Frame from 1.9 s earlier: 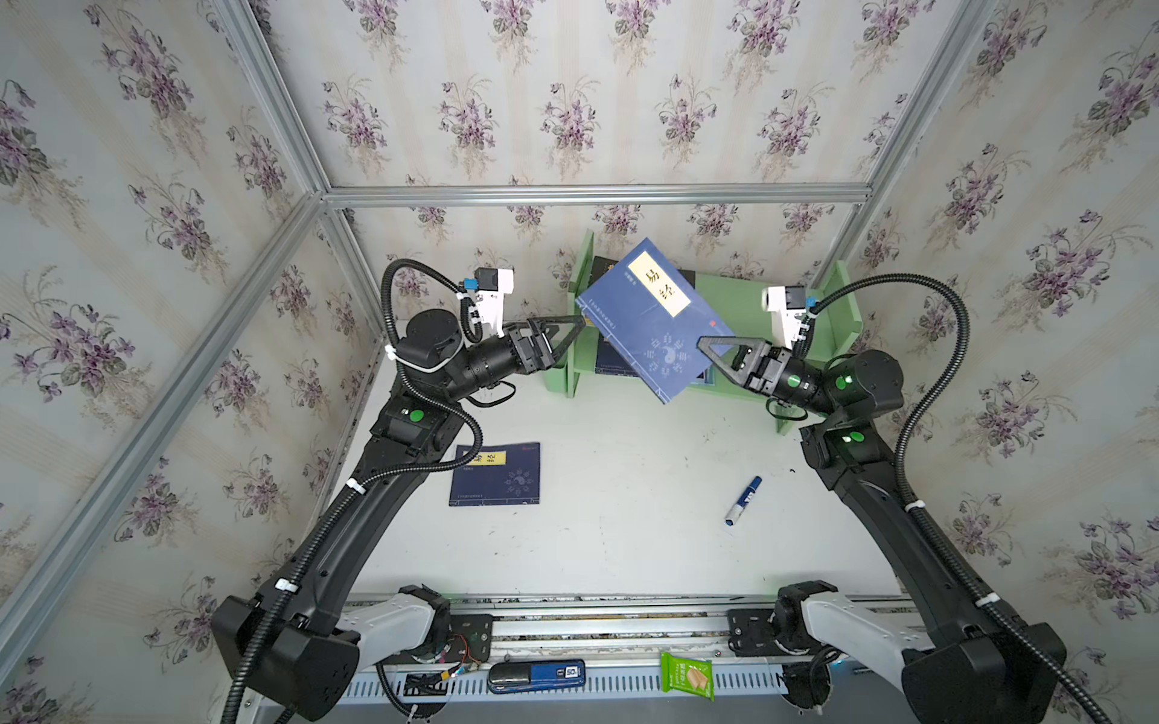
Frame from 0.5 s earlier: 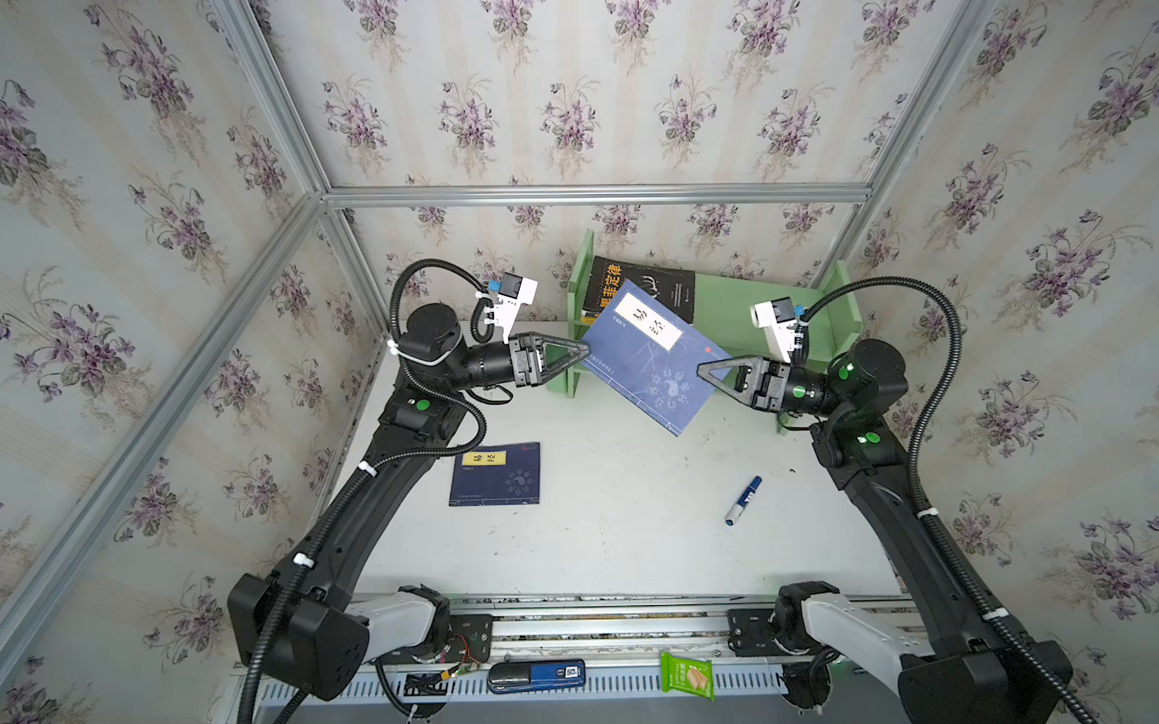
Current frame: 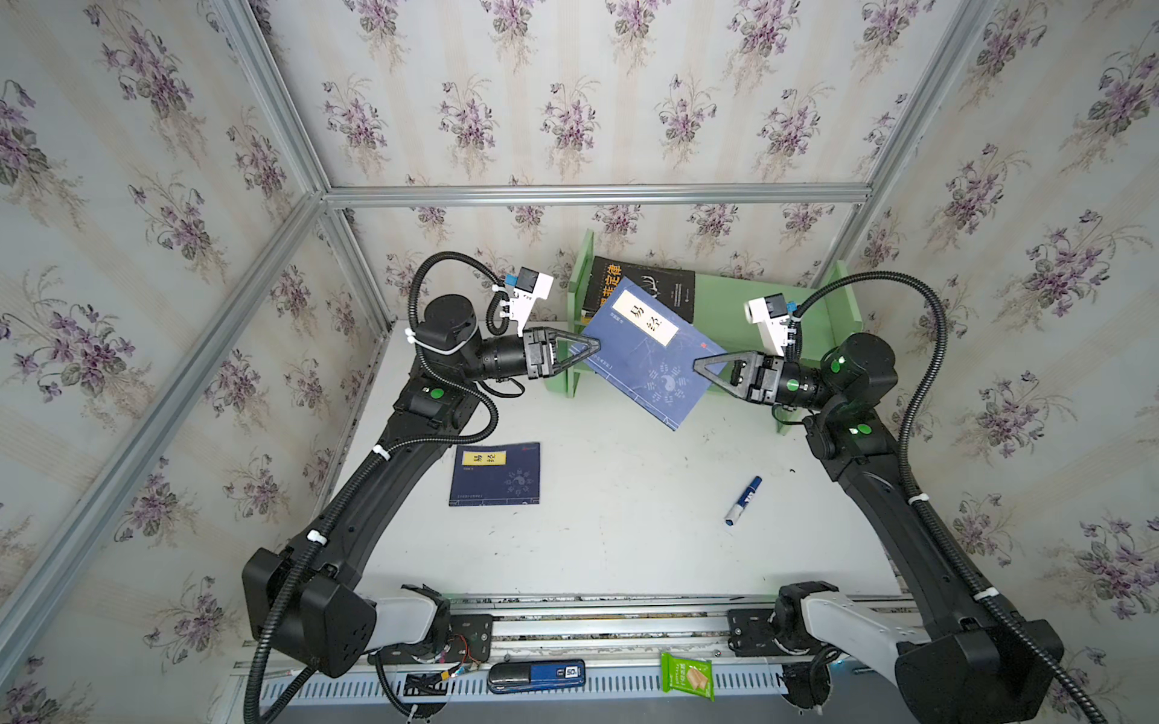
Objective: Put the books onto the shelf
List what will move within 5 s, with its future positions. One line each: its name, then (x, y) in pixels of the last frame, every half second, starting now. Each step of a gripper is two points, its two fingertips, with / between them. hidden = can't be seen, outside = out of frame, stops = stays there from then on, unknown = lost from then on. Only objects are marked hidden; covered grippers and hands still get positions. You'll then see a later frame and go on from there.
blue book with yellow label: (652, 353) (650, 346) (652, 321) (653, 297) (655, 284) (657, 283) (654, 279) (643, 281) stops
robot's left gripper: (596, 344)/(598, 344) (595, 337)/(596, 337) (593, 302)/(595, 301) (604, 293)/(604, 291) (612, 290)/(612, 289) (609, 296)/(617, 282) (557, 319)/(573, 303) (547, 345)/(567, 328) (550, 350)/(571, 331) (557, 340)/(578, 320) (569, 331)/(589, 308)
robot's right gripper: (695, 364)/(694, 363) (692, 353)/(690, 354) (692, 344)/(688, 355) (695, 328)/(689, 338) (695, 319)/(690, 325) (693, 311)/(691, 314) (689, 299)/(690, 302) (675, 295)/(676, 298) stops

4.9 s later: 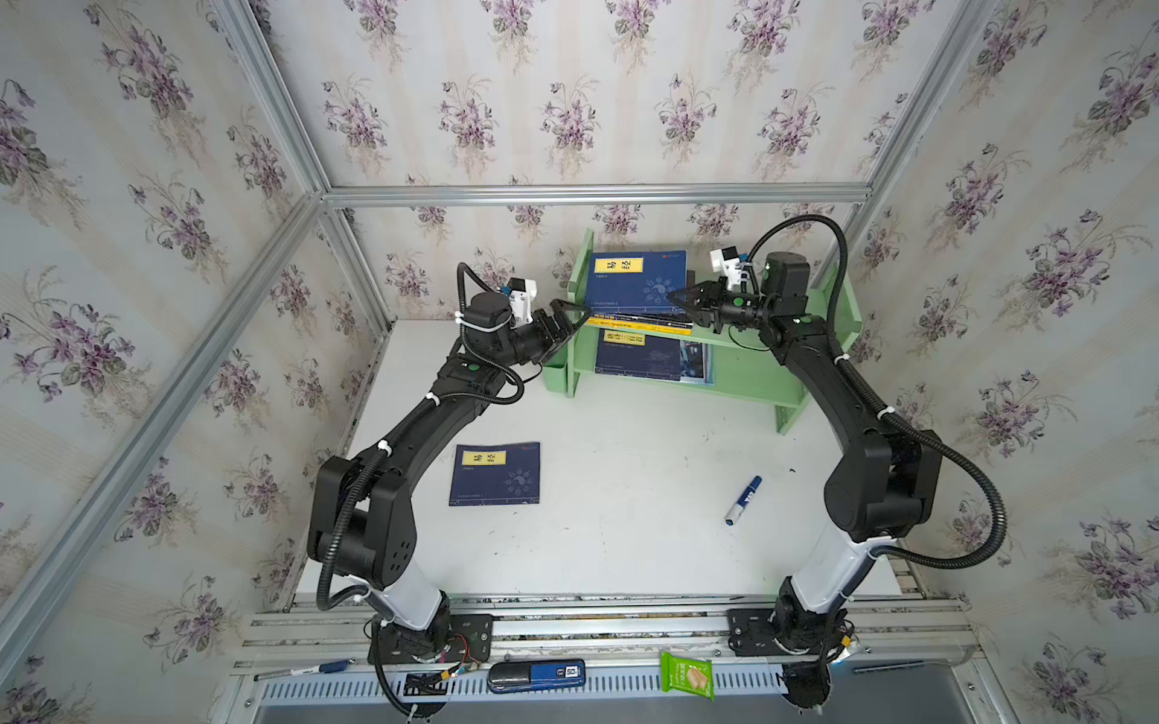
robot's left gripper: (570, 332)/(590, 310) (570, 331)/(589, 306) (571, 331)/(589, 305) (577, 330)/(594, 302) (576, 334)/(592, 303) (581, 328)/(595, 296) (584, 328)/(597, 295) (590, 324)/(600, 289) (590, 331)/(596, 295) stops

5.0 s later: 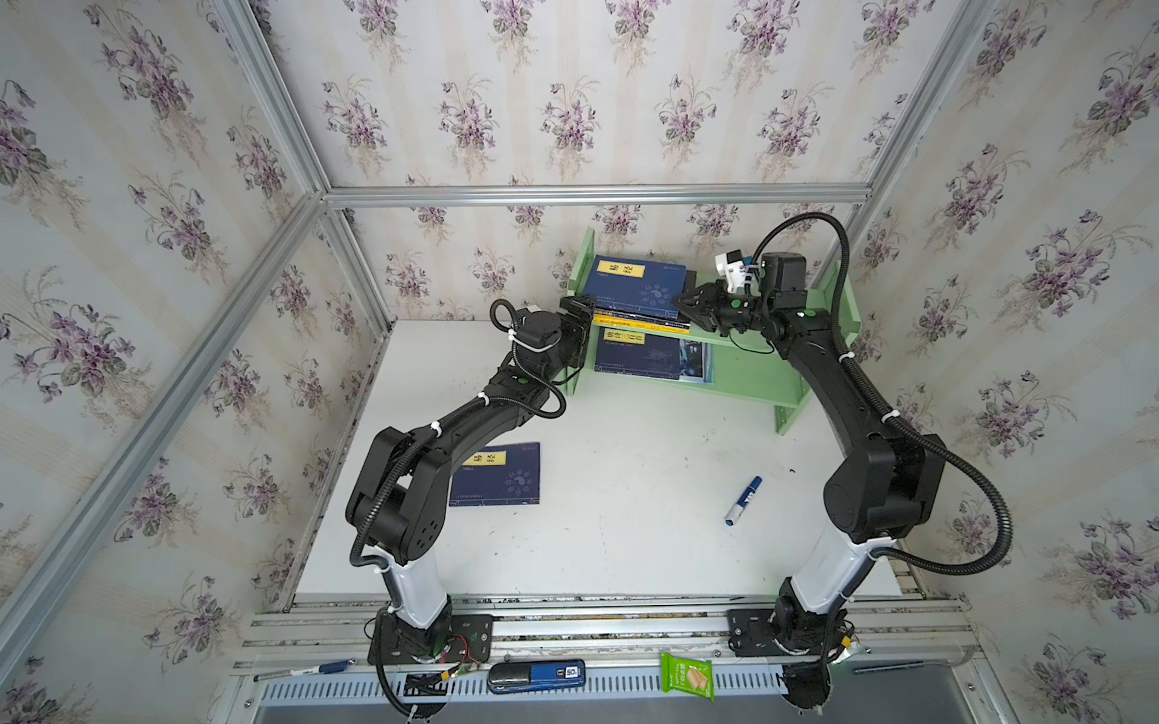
dark indigo book with yellow label: (496, 474) (496, 474) (496, 474) (496, 474) (496, 474) (496, 474) (494, 476) (511, 492) (551, 494) stops
robot's left gripper: (586, 334)/(593, 297) (590, 324)/(599, 288) (559, 351)/(583, 325) (439, 447)/(470, 416) (465, 513)/(486, 476) (471, 511)/(489, 474) (467, 507)/(485, 470) (477, 488)/(499, 455) (522, 484)/(547, 457) (504, 490)/(536, 467) (502, 507)/(537, 485)
robot's right gripper: (674, 300)/(678, 306) (684, 295)/(692, 304) (698, 311)/(715, 320) (648, 403)/(674, 400) (538, 445)/(572, 430) (495, 437)/(518, 426) (502, 451)/(516, 445) (535, 498)/(548, 492) (573, 474)/(590, 471) (582, 487)/(599, 486) (573, 486)/(590, 485)

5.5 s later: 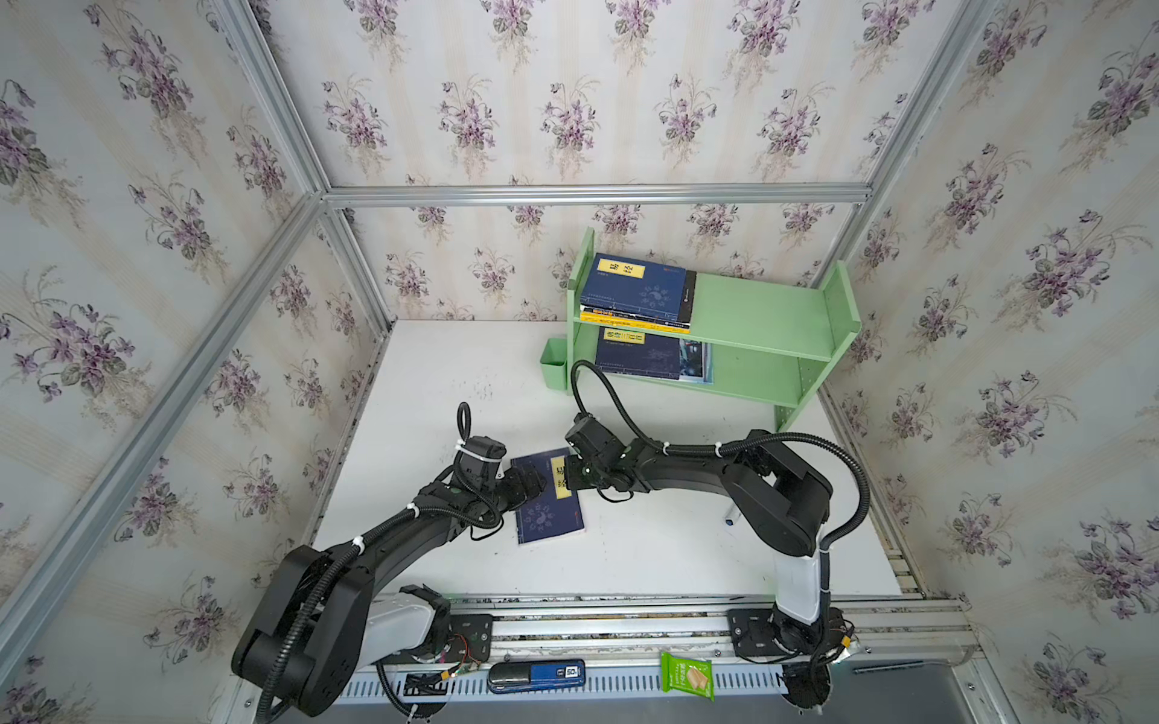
dark indigo book with yellow label: (547, 496) (556, 489) (552, 478) (550, 487) (560, 473) (561, 453) (566, 425) (576, 385) (590, 343) (604, 303) (612, 294)
robot's left gripper: (512, 504)/(546, 483) (532, 503)/(554, 483) (544, 477)/(558, 462) (545, 492)/(554, 482) (551, 474)/(554, 470) (550, 447)/(554, 445) (552, 416)/(556, 414) (557, 373)/(559, 373) (565, 323)/(566, 322) (577, 285)/(576, 282) (590, 284)/(589, 281)
robot's right gripper: (567, 479)/(578, 478) (569, 468)/(577, 467) (560, 474)/(568, 473) (560, 477)/(569, 476) (577, 462)/(603, 462) (617, 446)/(652, 450) (637, 434)/(673, 443) (647, 413)/(677, 419) (632, 394)/(644, 396) (621, 373)/(619, 374) (603, 343)/(603, 346)

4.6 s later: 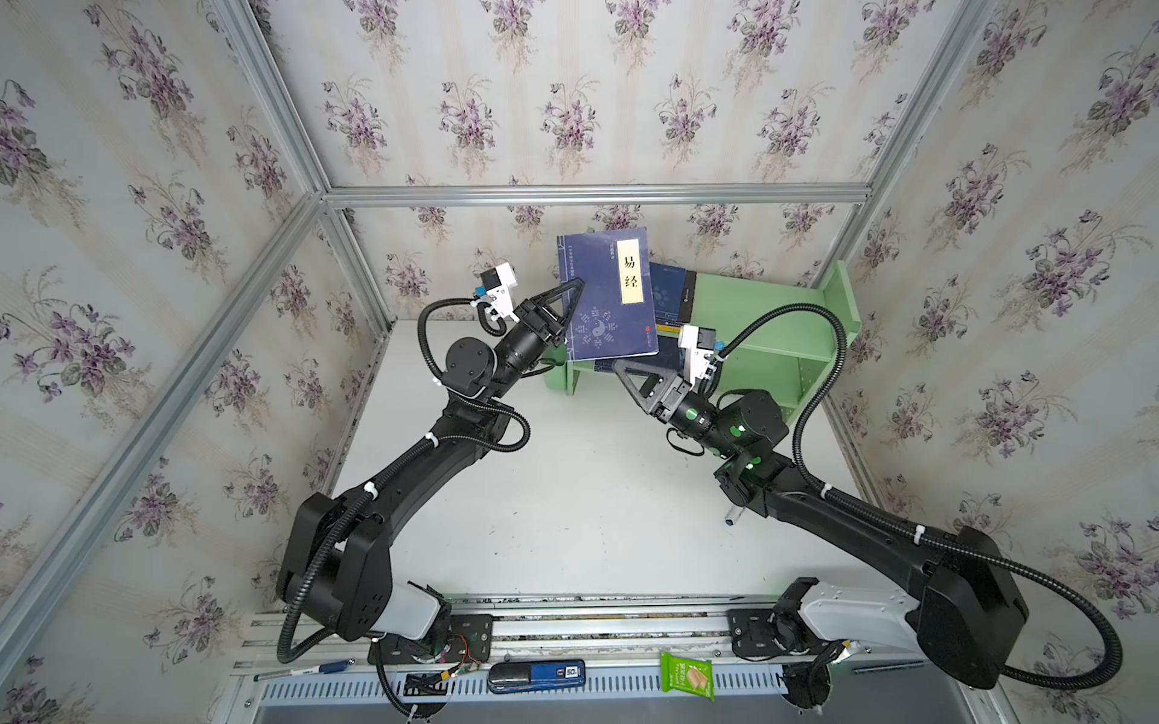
dark indigo book with yellow label: (607, 295) (613, 293) (617, 297) (626, 307) (629, 327) (625, 319) (628, 299) (638, 282) (656, 257) (646, 265) (642, 268)
robot's left gripper: (581, 284)/(580, 282) (589, 285)/(588, 282) (593, 293)/(592, 284) (598, 299)/(601, 290) (602, 307)/(602, 306) (596, 301)/(597, 300) (595, 290)/(595, 288) (597, 284)/(599, 275) (546, 298)/(560, 279) (535, 323)/(555, 305) (538, 327)/(560, 309)
robot's right gripper: (616, 364)/(614, 364) (607, 341)/(607, 343) (613, 339)/(613, 340) (639, 349)/(640, 350) (648, 368)/(648, 369) (651, 356)/(652, 363) (646, 343)/(646, 348) (657, 316)/(658, 318) (678, 282)/(679, 284) (672, 282)/(674, 285) (667, 282)/(669, 285)

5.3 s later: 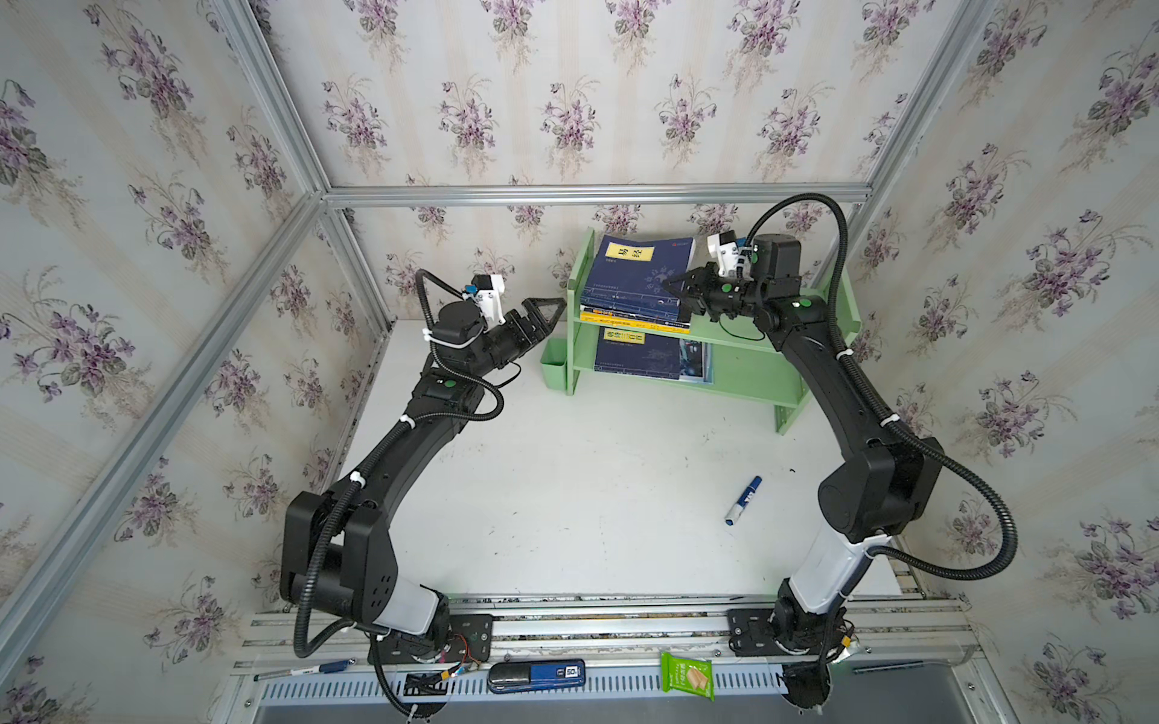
robot's left gripper: (542, 321)/(563, 302) (559, 317)/(579, 296) (570, 330)/(588, 303) (586, 331)/(597, 299) (596, 326)/(598, 290) (596, 322)/(596, 287) (595, 321)/(596, 291) (596, 322)/(597, 292) (598, 324)/(600, 292) (590, 329)/(592, 293) (541, 352)/(553, 328)
robot's right gripper: (664, 283)/(666, 286) (660, 286)/(662, 289) (660, 285)/(662, 288) (661, 286)/(663, 289) (661, 287)/(662, 290) (659, 289)/(661, 292) (659, 291)/(661, 294) (666, 289)/(672, 298) (674, 289)/(681, 297) (680, 285)/(692, 297) (703, 306)/(729, 320)

